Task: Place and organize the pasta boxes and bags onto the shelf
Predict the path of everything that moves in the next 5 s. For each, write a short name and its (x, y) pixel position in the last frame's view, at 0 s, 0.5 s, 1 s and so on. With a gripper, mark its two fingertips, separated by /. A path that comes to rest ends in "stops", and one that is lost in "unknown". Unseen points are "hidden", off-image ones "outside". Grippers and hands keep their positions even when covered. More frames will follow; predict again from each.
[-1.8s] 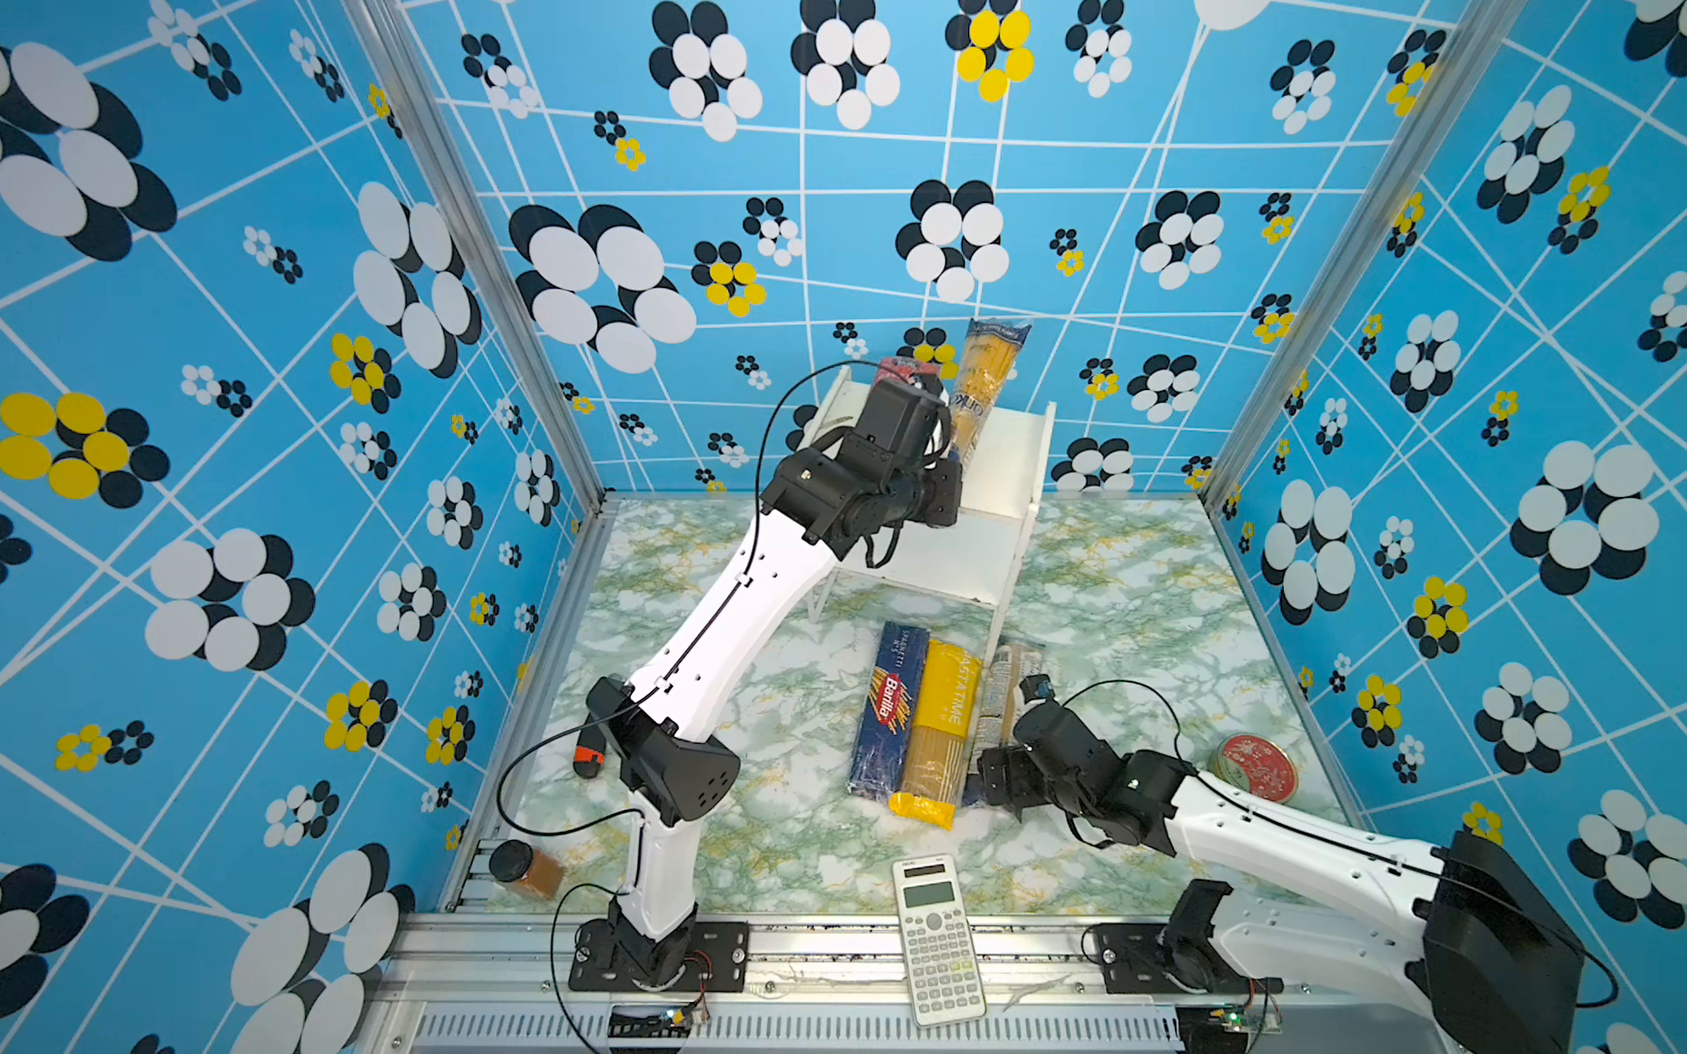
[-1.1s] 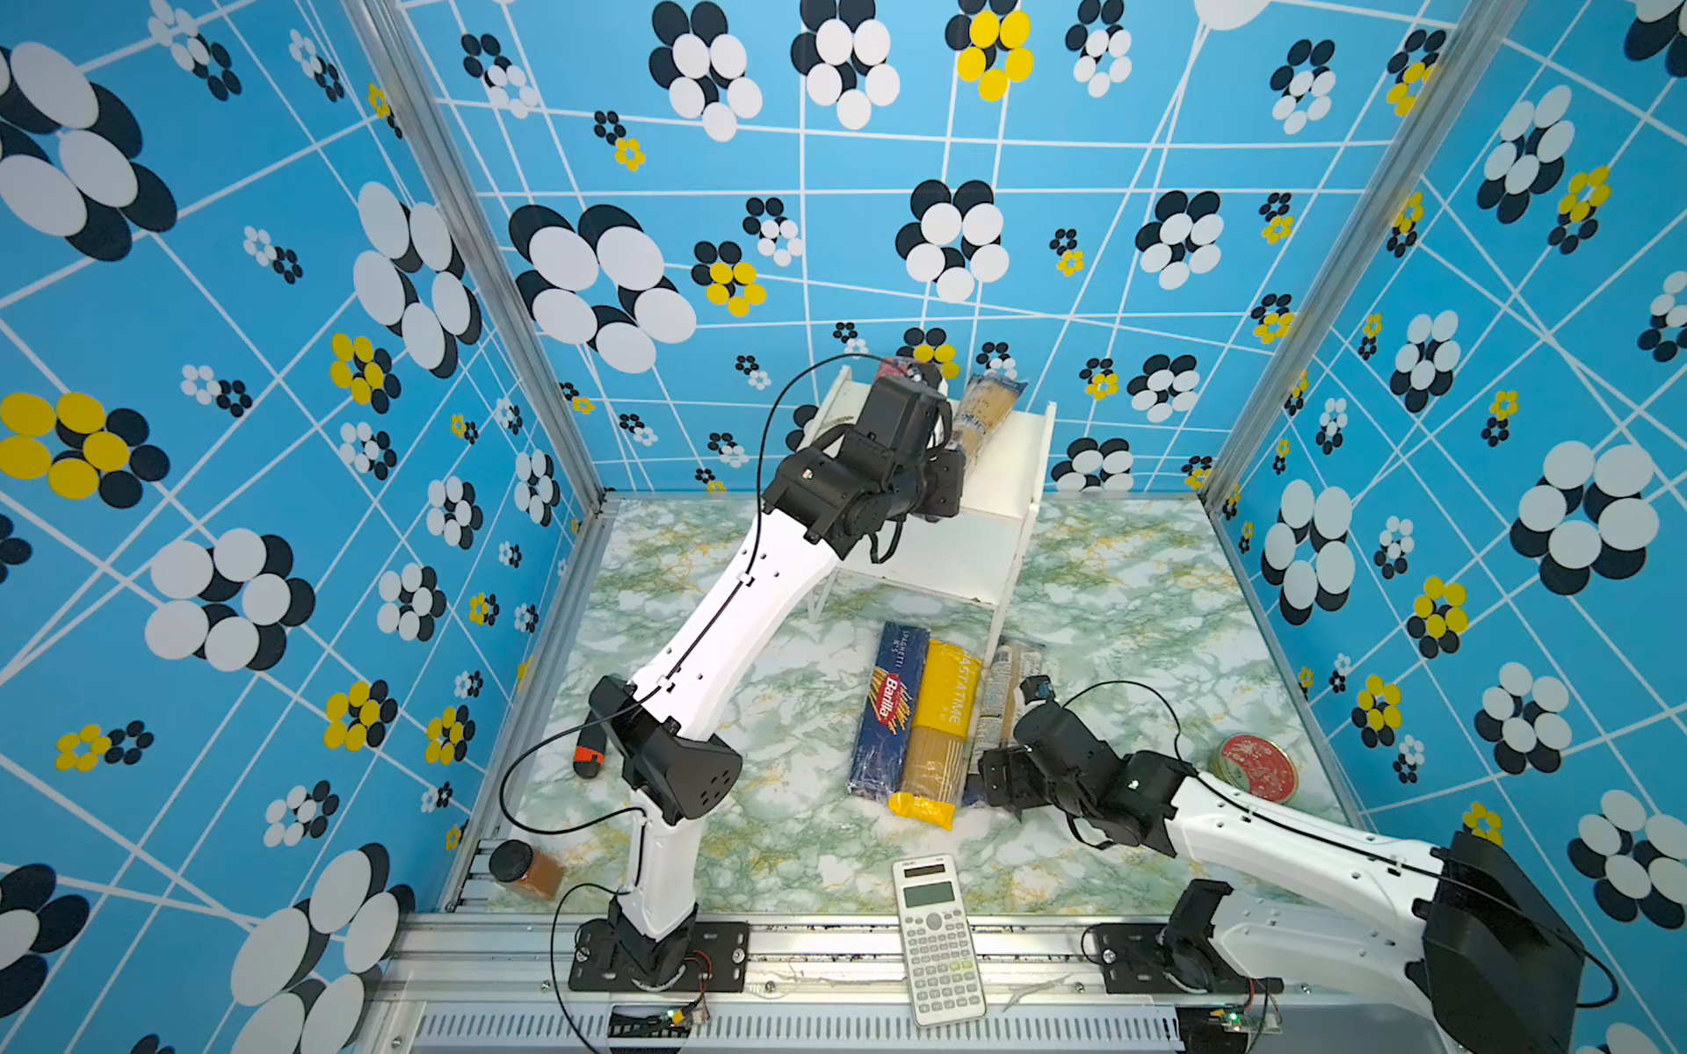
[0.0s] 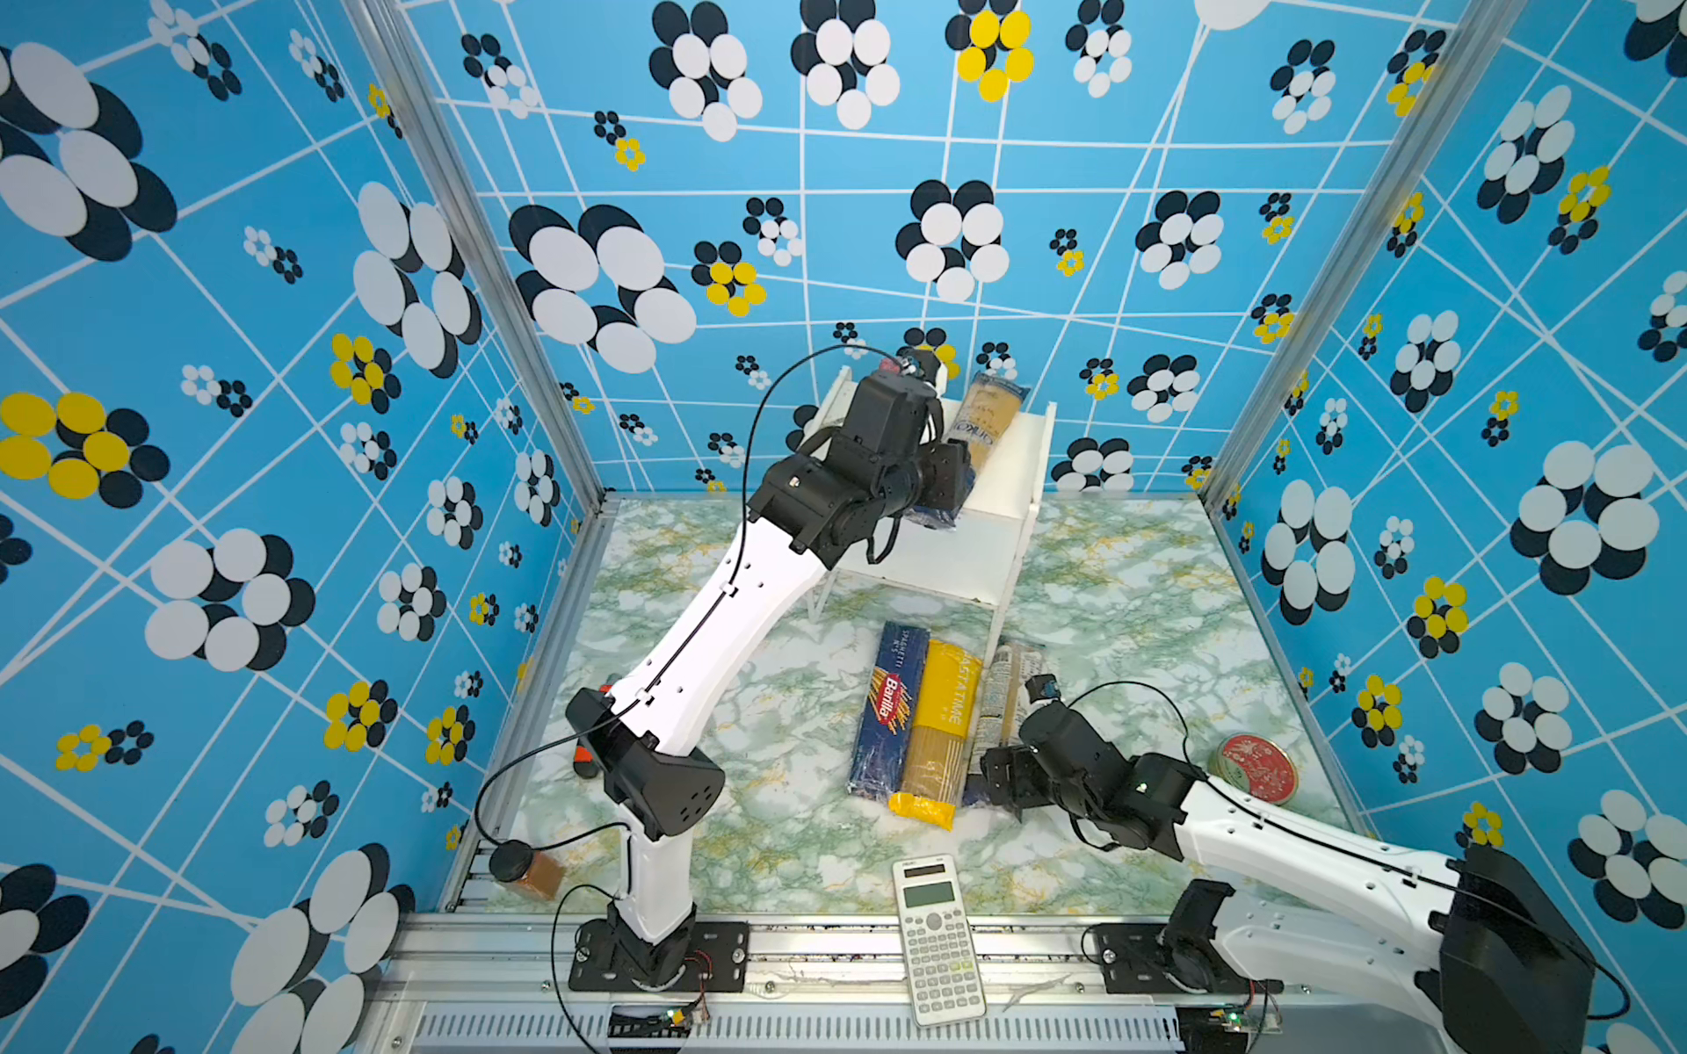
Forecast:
robot's left gripper: (926, 454)/(969, 460) (842, 522)/(914, 540) (779, 633)/(852, 648) (749, 695)/(817, 699) (732, 719)/(795, 716) (737, 725)/(799, 721) (737, 725)/(799, 720) (739, 735)/(800, 728) (757, 745)/(818, 740) (793, 749)/(855, 754) (820, 753)/(882, 763)
robot's right gripper: (983, 762)/(1045, 752) (977, 751)/(1039, 746) (958, 743)/(1019, 739) (895, 731)/(959, 726) (843, 738)/(909, 733) (842, 751)/(907, 745) (837, 762)/(895, 753) (821, 767)/(884, 754) (841, 747)/(906, 731) (933, 740)/(1000, 733) (972, 744)/(1040, 745)

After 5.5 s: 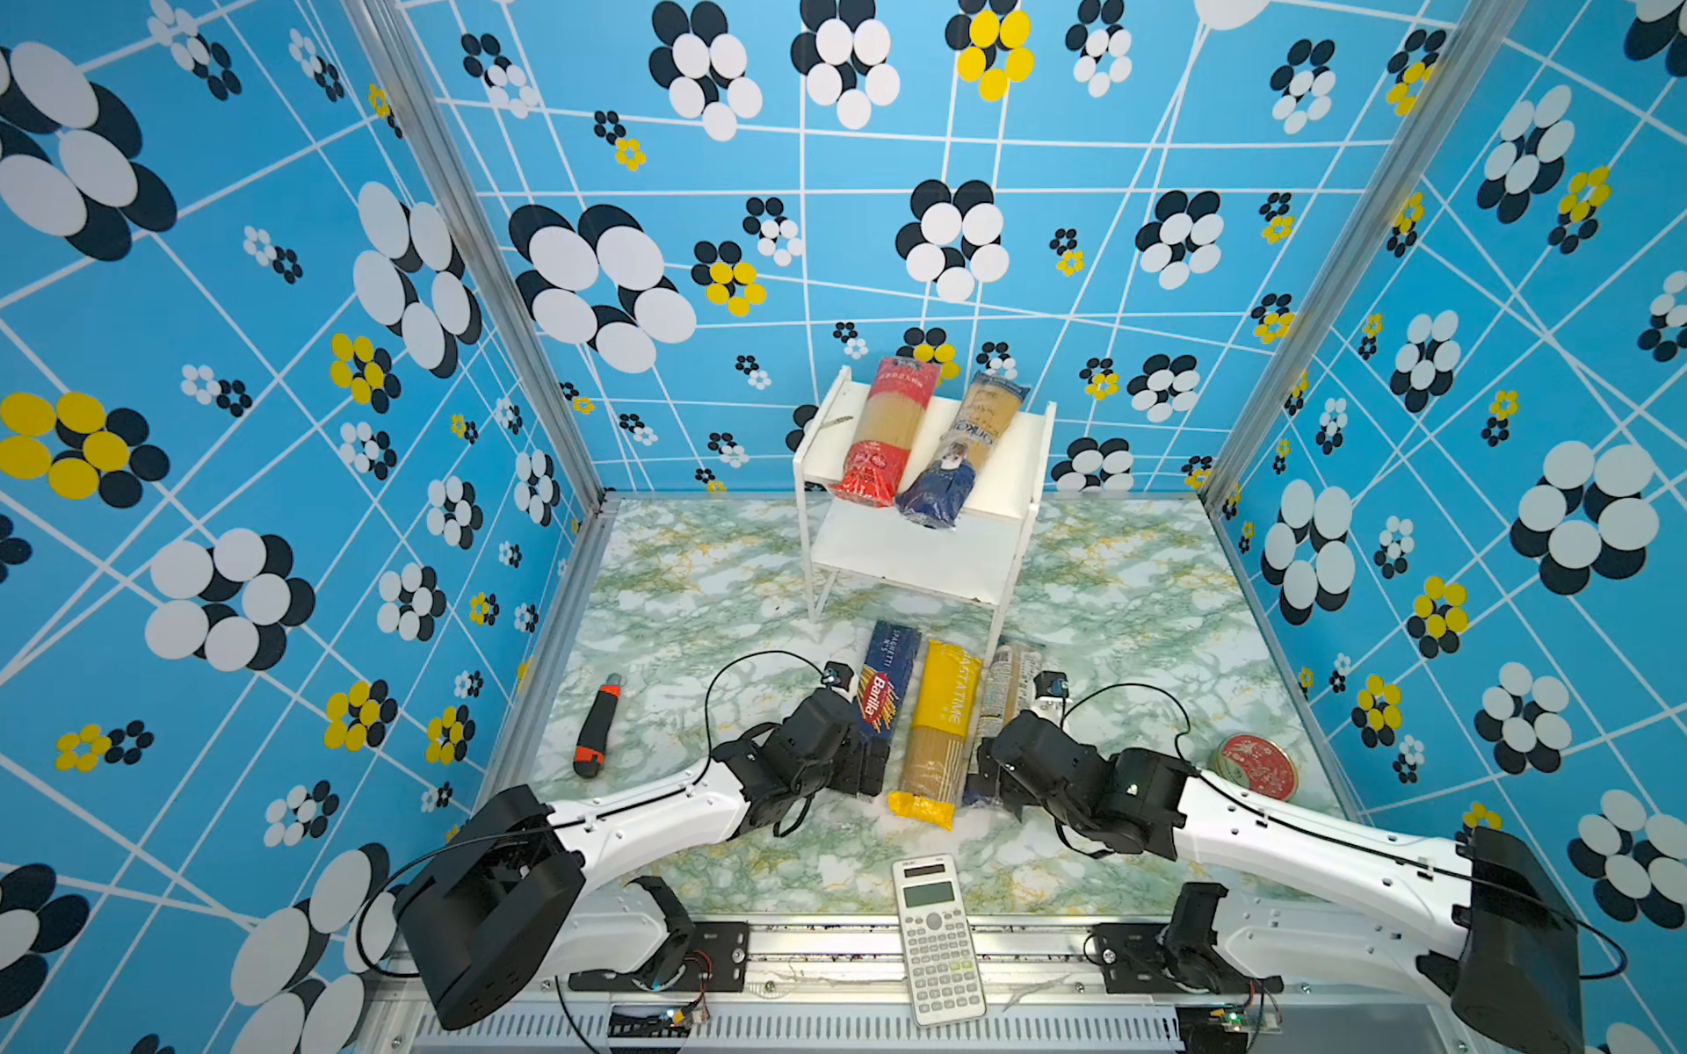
blue Barilla spaghetti pack: (878, 706) (878, 706) (878, 706) (878, 706) (874, 704) (871, 702) (868, 699) (862, 693) (856, 687) (865, 665) (884, 632)
robot's left gripper: (826, 737)/(887, 753) (826, 740)/(887, 759) (830, 739)/(890, 760) (818, 739)/(880, 756) (824, 741)/(871, 756) (838, 743)/(862, 751) (837, 746)/(861, 752) (818, 753)/(841, 756) (820, 756)/(842, 755) (846, 720)/(864, 717) (861, 722)/(873, 716)

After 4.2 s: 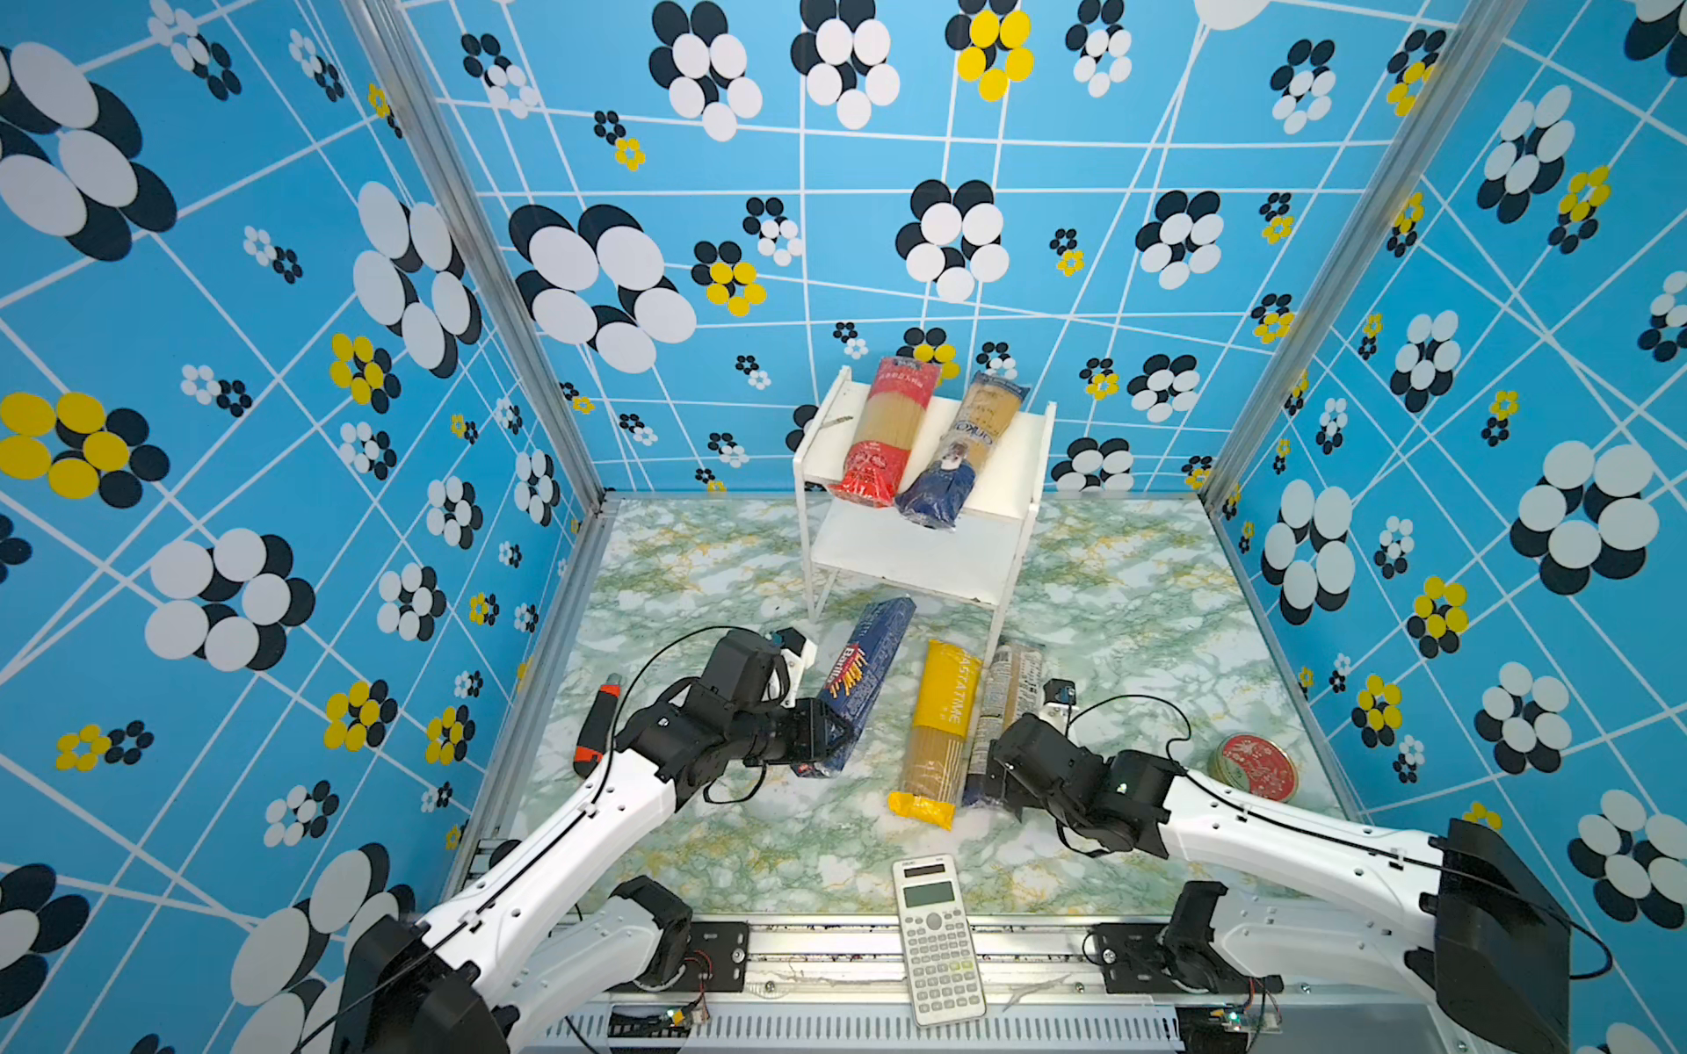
blue Barilla spaghetti pack: (854, 685) (873, 652) (891, 619) (920, 560) (973, 474) (1000, 438) (994, 449) (992, 460) (994, 465) (994, 467) (978, 456)
robot's left gripper: (832, 733)/(853, 731) (850, 727)/(866, 724) (870, 703)/(880, 696) (894, 628)/(900, 619) (945, 522)/(953, 507) (993, 485)/(1008, 468) (981, 505)/(1002, 493) (976, 513)/(1000, 505) (976, 523)/(1001, 516) (966, 514)/(992, 511) (950, 504)/(976, 501)

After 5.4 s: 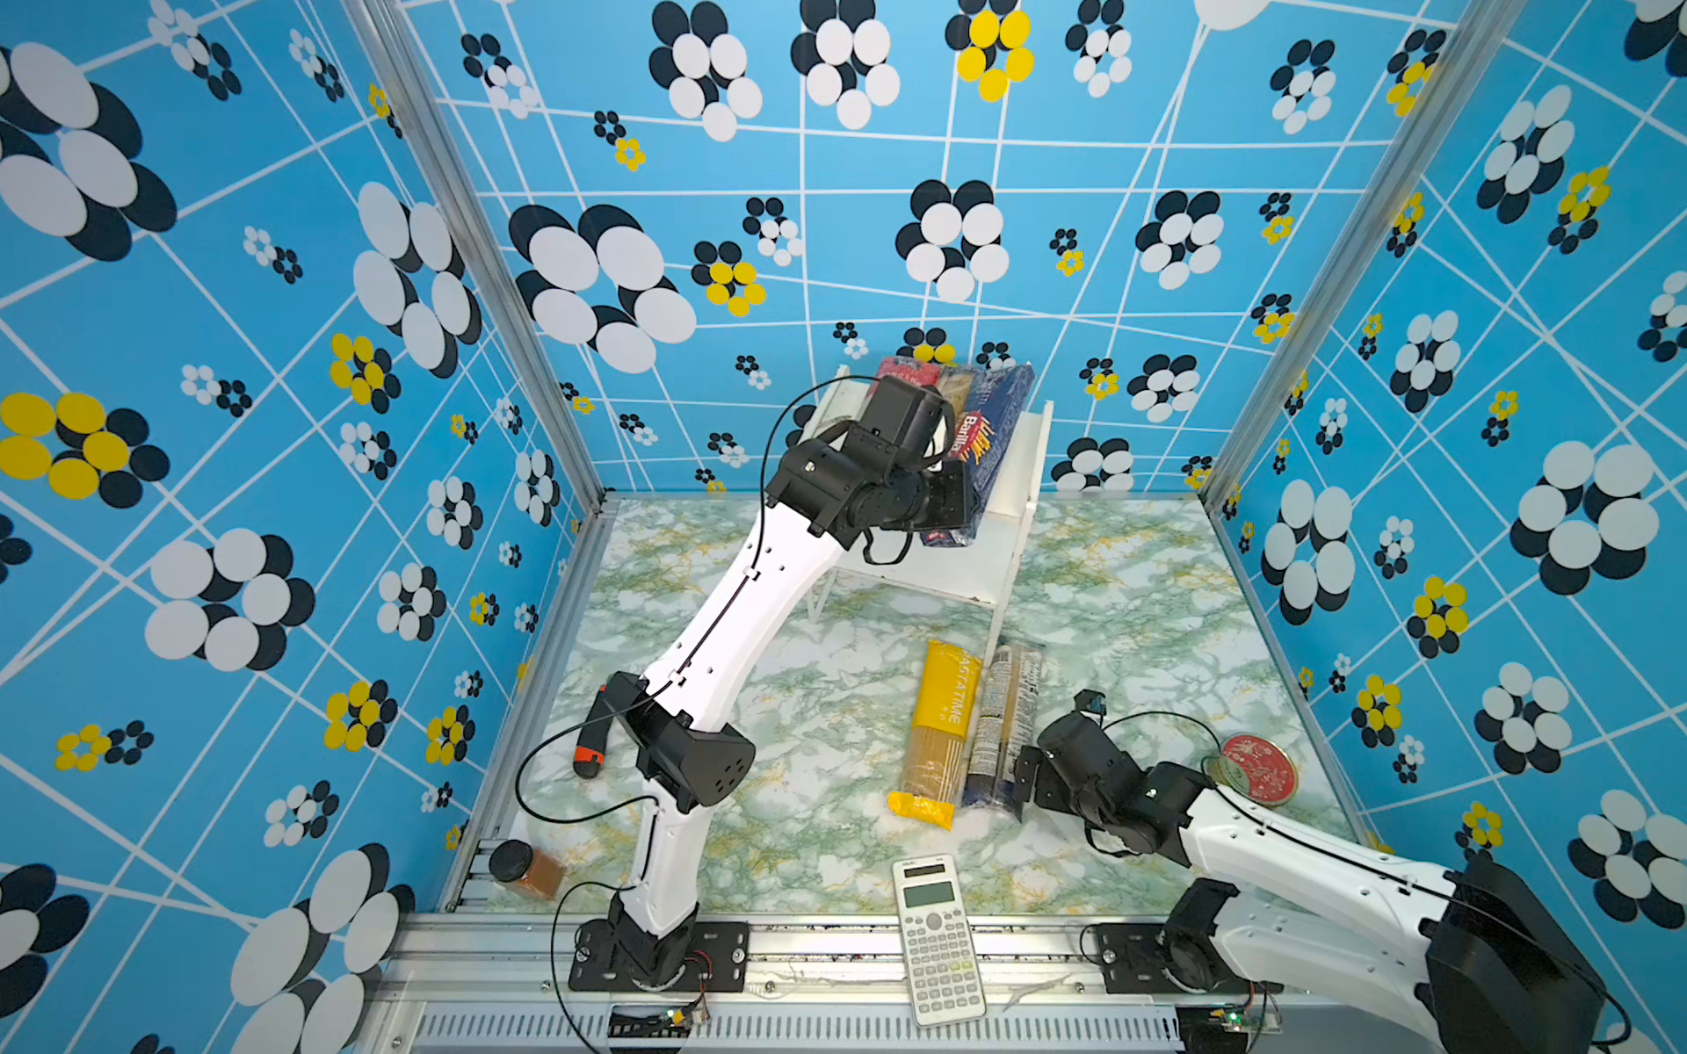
blue Barilla spaghetti pack: (978, 456) (988, 440) (989, 437) (991, 437) (997, 432) (1002, 426) (1007, 416) (1004, 418) (1006, 438) (1004, 453) (1004, 453)
robot's left gripper: (950, 503)/(977, 501) (961, 490)/(987, 487) (963, 489)/(990, 486) (970, 489)/(997, 487) (973, 490)/(1000, 488) (977, 482)/(1004, 481) (977, 472)/(1005, 472) (974, 470)/(1004, 471) (972, 460)/(1010, 460) (978, 455)/(1018, 455) (980, 455)/(1023, 457)

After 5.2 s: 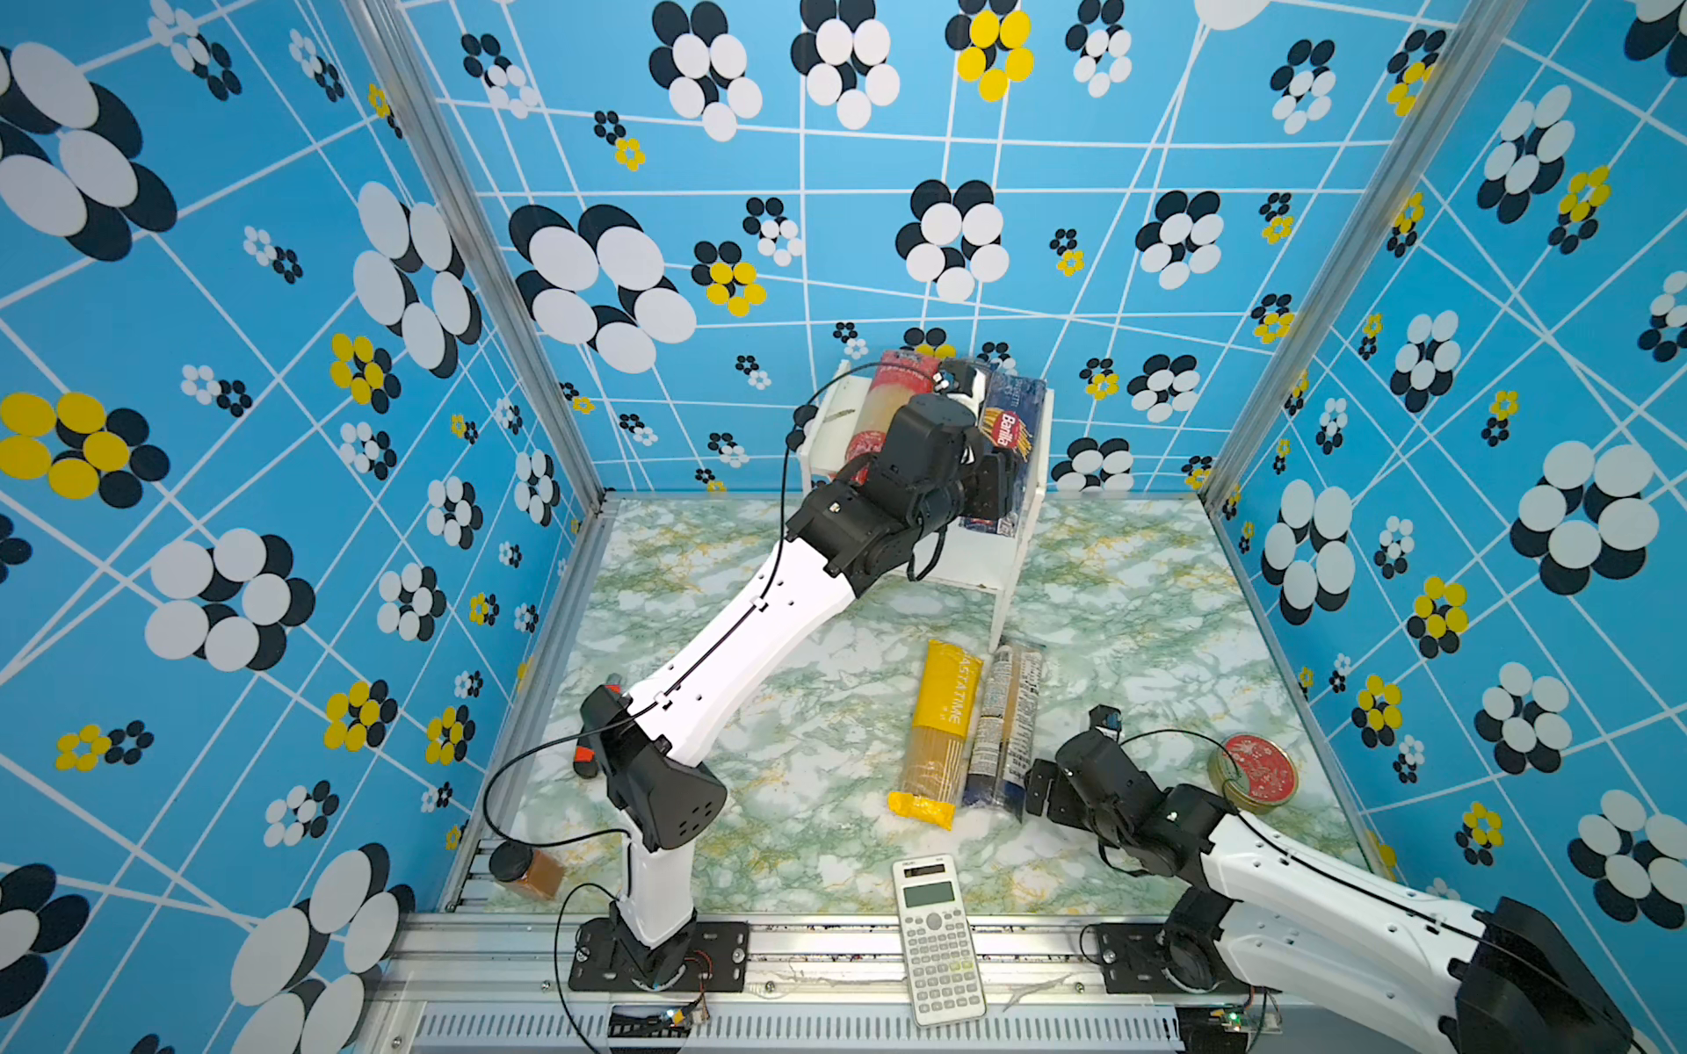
yellow spaghetti bag: (936, 733) (936, 733) (936, 733) (936, 733) (936, 733) (936, 733) (936, 733) (936, 733) (932, 732) (911, 726) (891, 721)
robot's left gripper: (972, 456)/(1018, 461) (902, 511)/(980, 528) (828, 667)/(896, 683) (807, 721)/(873, 731) (822, 734)/(887, 744) (830, 744)/(893, 753) (830, 747)/(893, 755) (830, 748)/(893, 755) (824, 749)/(888, 756) (802, 749)/(867, 755) (790, 759)/(854, 766)
robot's right gripper: (1027, 777)/(1090, 791) (1023, 767)/(1087, 780) (1005, 739)/(1069, 751) (983, 732)/(1047, 743) (965, 735)/(1029, 742) (962, 738)/(1027, 738) (976, 737)/(1044, 734) (969, 740)/(1034, 729) (963, 743)/(1026, 731) (926, 735)/(988, 722) (906, 748)/(968, 732)

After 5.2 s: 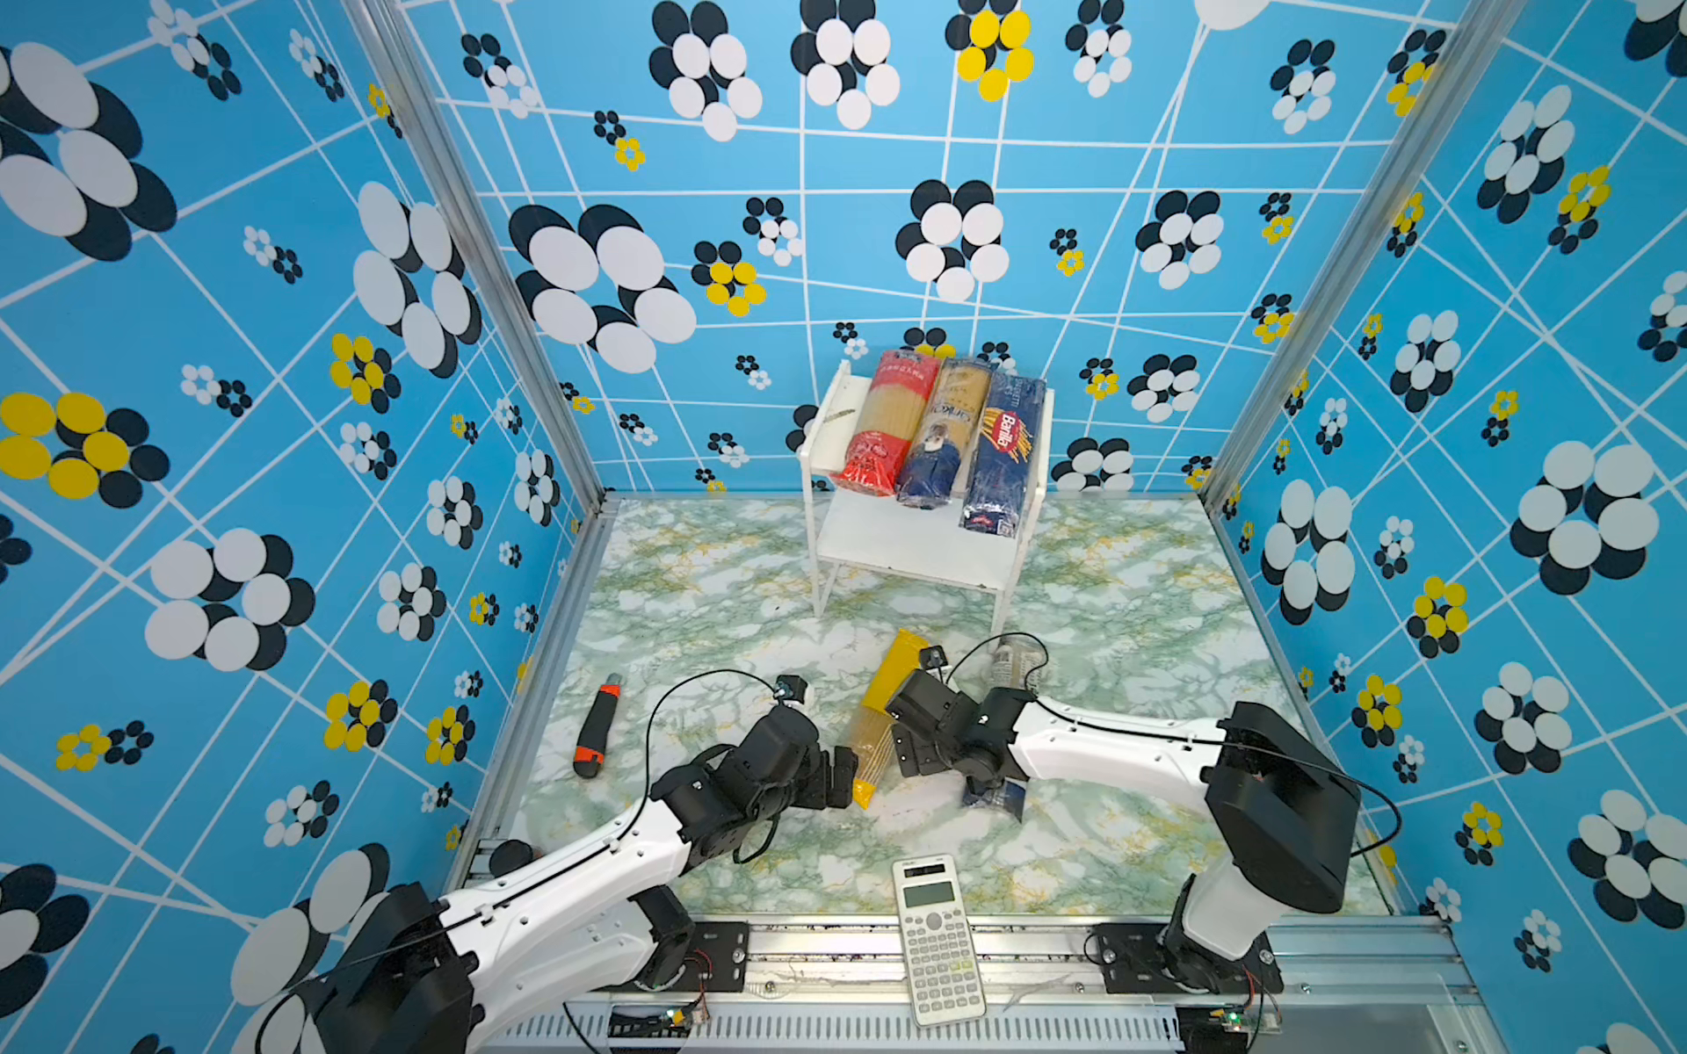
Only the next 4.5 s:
robot's left gripper: (791, 755)/(855, 762) (798, 754)/(860, 764) (803, 752)/(865, 762) (816, 751)/(876, 772) (835, 730)/(892, 756) (841, 735)/(897, 763) stops
robot's right gripper: (907, 741)/(969, 724) (938, 740)/(1001, 724) (950, 735)/(1016, 723) (978, 733)/(1045, 728) (990, 737)/(1058, 734) stops

